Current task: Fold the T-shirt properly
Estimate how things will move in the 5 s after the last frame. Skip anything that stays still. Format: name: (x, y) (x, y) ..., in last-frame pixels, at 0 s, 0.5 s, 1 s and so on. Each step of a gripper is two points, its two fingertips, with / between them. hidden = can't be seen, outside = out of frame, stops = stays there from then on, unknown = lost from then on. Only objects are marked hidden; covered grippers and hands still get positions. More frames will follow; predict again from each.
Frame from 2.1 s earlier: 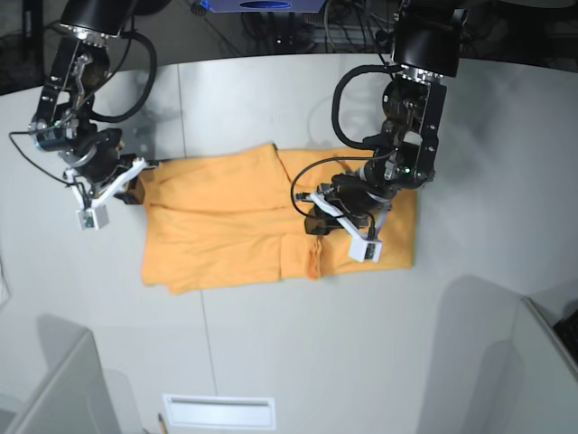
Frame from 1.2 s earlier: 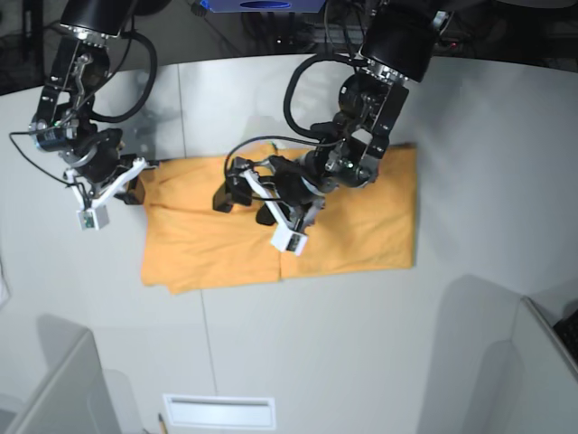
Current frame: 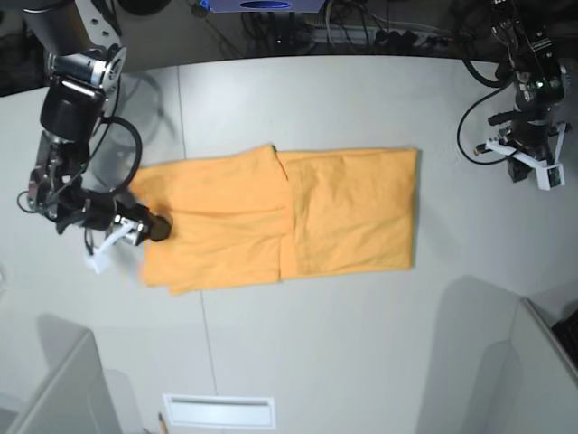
orange T-shirt: (275, 218) (275, 218) (285, 218) (300, 218) (315, 219) (325, 218) (329, 217) (329, 217) (330, 217) (336, 217) (338, 216)
robot's left gripper: (511, 180)/(510, 180) (471, 187)/(471, 187) (419, 196)/(419, 196) (391, 213)/(391, 213) (395, 209)/(395, 209) (399, 201)/(399, 201) (401, 199)/(401, 199) (463, 194)/(463, 194) (492, 188)/(492, 188) (521, 184)/(521, 184) (539, 168)/(539, 168)
robot's right gripper: (165, 237)/(146, 227) (186, 235)/(173, 228) (176, 242)/(173, 241) (201, 271)/(198, 271) (276, 267)/(273, 267) (334, 260)/(330, 261) (347, 234)/(344, 235) (373, 231)/(338, 242) (426, 179)/(398, 202) (380, 242)/(377, 244) (322, 234)/(322, 234)

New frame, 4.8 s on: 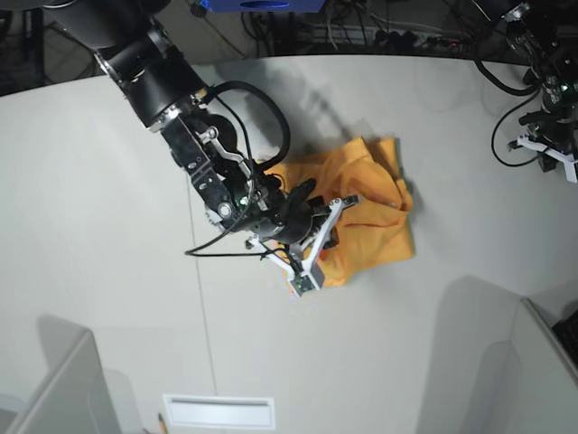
orange T-shirt: (338, 216) (338, 216) (339, 216) (341, 215) (341, 216) (341, 217) (341, 217) (346, 211) (365, 189) (365, 189) (359, 187)
robot's left gripper: (541, 172)/(541, 172) (540, 167)/(540, 167) (540, 167)/(539, 167) (539, 169)/(539, 169) (504, 179)/(504, 179) (561, 141)/(561, 141) (563, 137)/(563, 137) (563, 137)/(563, 137) (538, 146)/(538, 146) (504, 198)/(497, 200) (447, 198)/(420, 208)
robot's right gripper: (335, 246)/(334, 246) (330, 228)/(330, 228) (371, 248)/(371, 248) (405, 290)/(405, 290) (335, 183)/(335, 183) (396, 127)/(367, 150) (392, 136)/(370, 156) (403, 143)/(403, 143) (423, 135)/(423, 136) (361, 210)/(341, 221) (303, 217)/(283, 224)

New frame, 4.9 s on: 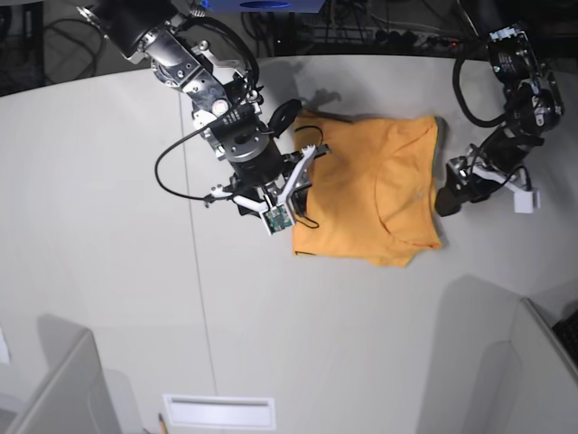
orange T-shirt: (365, 189) (335, 181) (305, 172) (275, 164) (263, 164) (263, 168) stops
robot's left gripper: (467, 202)/(439, 213) (430, 193)/(417, 199) (363, 210)/(359, 208) (290, 216)/(287, 211) (266, 212)/(265, 206) (263, 220)/(263, 214) (266, 237)/(265, 214) (282, 320)/(267, 293) (392, 190)/(392, 190) (391, 37)/(391, 37) outside
robot's right gripper: (302, 220)/(282, 228) (257, 227)/(237, 230) (143, 223)/(125, 218) (110, 160)/(100, 149) (106, 150)/(96, 139) (116, 152)/(106, 141) (124, 157)/(114, 147) (114, 158)/(106, 150) (101, 140)/(101, 140) (109, 27)/(109, 27) outside

